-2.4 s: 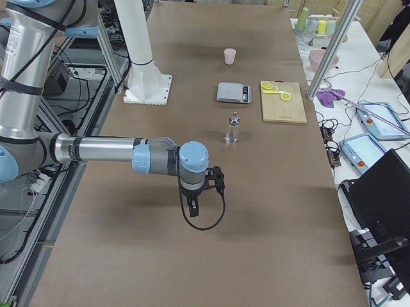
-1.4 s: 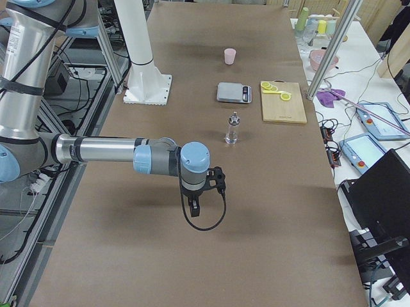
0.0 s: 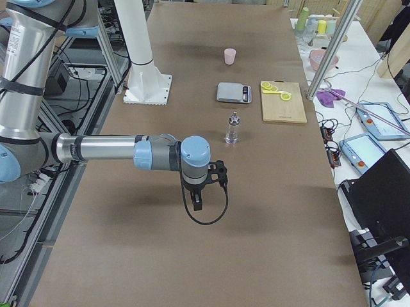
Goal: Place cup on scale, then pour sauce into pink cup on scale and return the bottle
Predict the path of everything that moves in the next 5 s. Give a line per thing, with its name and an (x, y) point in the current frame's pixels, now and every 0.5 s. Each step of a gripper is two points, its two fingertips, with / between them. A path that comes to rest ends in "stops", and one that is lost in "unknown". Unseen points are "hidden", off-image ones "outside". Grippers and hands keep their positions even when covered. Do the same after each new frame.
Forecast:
pink plastic cup: (230, 56) (230, 56) (230, 56) (230, 56) (230, 56) (230, 56) (230, 57) (231, 57) (233, 60) (237, 66) (235, 77)
robot's left gripper: outside (231, 1)/(230, 5) (237, 16)/(237, 20) (237, 31)/(238, 36) (234, 41)/(234, 46) (231, 49)/(231, 52) (230, 51)/(230, 53) (231, 52)/(231, 53) (234, 53)/(234, 53) (236, 63)/(236, 64) (234, 73)/(234, 73)
robot's right gripper: (193, 184)/(196, 206) (196, 182)/(200, 203) (197, 182)/(203, 203) (199, 186)/(206, 207) (199, 186)/(206, 207) (199, 187)/(206, 207) (199, 187)/(206, 207) (200, 186)/(207, 207) (204, 183)/(211, 203) stops

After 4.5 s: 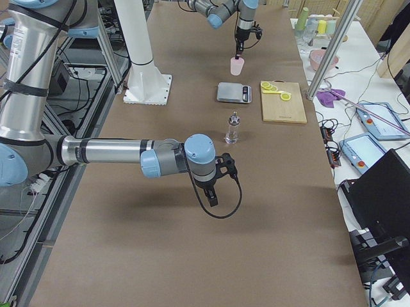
pink plastic cup: (237, 66) (235, 77) (235, 80) stops
robot's left gripper: (236, 63)/(236, 63) (234, 73)/(234, 73) (232, 76)/(232, 76) (233, 77)/(233, 77) (233, 64)/(234, 70) (234, 34)/(232, 41) (240, 11)/(236, 17) (243, 5)/(239, 11) (244, 3)/(239, 9) stops
robot's right gripper: (204, 181)/(212, 202) (204, 180)/(212, 200) (204, 180)/(212, 201) (204, 180)/(212, 201) (205, 180)/(213, 200) (212, 168)/(222, 186) (214, 151)/(227, 163) (218, 141)/(233, 151) (222, 134)/(235, 142) (226, 133)/(237, 140) (227, 132)/(238, 139)

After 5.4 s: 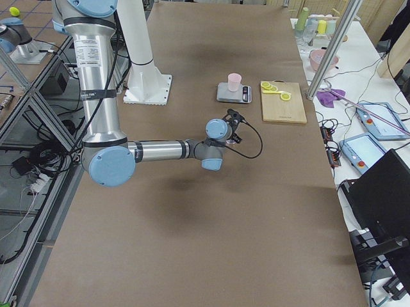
clear glass sauce bottle with metal spout: (233, 129) (233, 129) (233, 129) (233, 129) (233, 129) (233, 129) (233, 128) (233, 128) (234, 126) (237, 119) (241, 113)
robot's right gripper: (226, 130)/(238, 138) (227, 125)/(241, 135) (225, 125)/(238, 134) (225, 125)/(238, 134) (228, 126)/(241, 136) (225, 125)/(238, 134) (226, 125)/(238, 133) (228, 126)/(237, 133) (229, 123)/(238, 129) (234, 120)/(244, 126) (239, 114)/(249, 120)

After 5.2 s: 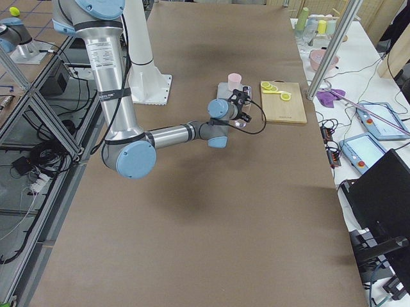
clear glass sauce bottle with metal spout: (242, 111) (237, 104) (231, 97) (227, 93) (227, 94) (229, 94) (230, 93) (232, 92) (233, 92) (235, 91) (236, 90)
robot's right gripper: (239, 112)/(249, 118) (238, 110)/(248, 114) (229, 97)/(239, 100) (224, 95)/(234, 97) (223, 96)/(233, 98) (225, 96)/(235, 98) (226, 96)/(236, 97) (227, 97)/(238, 97) (229, 97)/(240, 97) (231, 95)/(241, 95) (233, 95)/(244, 94)

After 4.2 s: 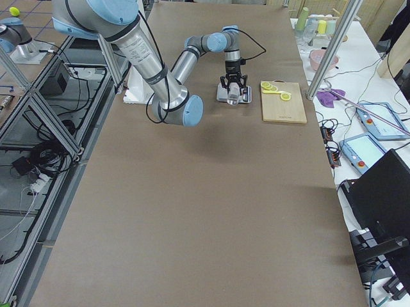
clear glass sauce bottle with metal spout: (234, 92) (236, 91) (237, 89) (239, 89) (241, 88) (242, 87) (243, 86) (242, 87) (242, 89) (240, 93) (238, 97)
robot's right gripper: (229, 97)/(240, 97) (232, 95)/(242, 95) (234, 94)/(245, 92) (237, 94)/(248, 92) (237, 94)/(248, 91) (238, 93)/(249, 90) (239, 93)/(251, 89) (240, 93)/(251, 89) (239, 93)/(250, 89) (235, 96)/(246, 93) (235, 99)/(246, 98)

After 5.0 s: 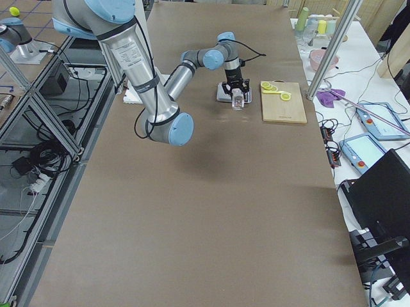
clear glass sauce bottle with metal spout: (238, 97) (232, 109) (225, 120) (221, 131) (220, 142) (219, 152) (221, 154) (225, 150) stops
robot's right gripper: (234, 100)/(245, 99) (225, 108)/(236, 109) (219, 118)/(230, 121) (215, 136)/(226, 140) (214, 159)/(226, 164) (212, 161)/(225, 167) (213, 154)/(225, 161) (218, 150)/(230, 157) stops

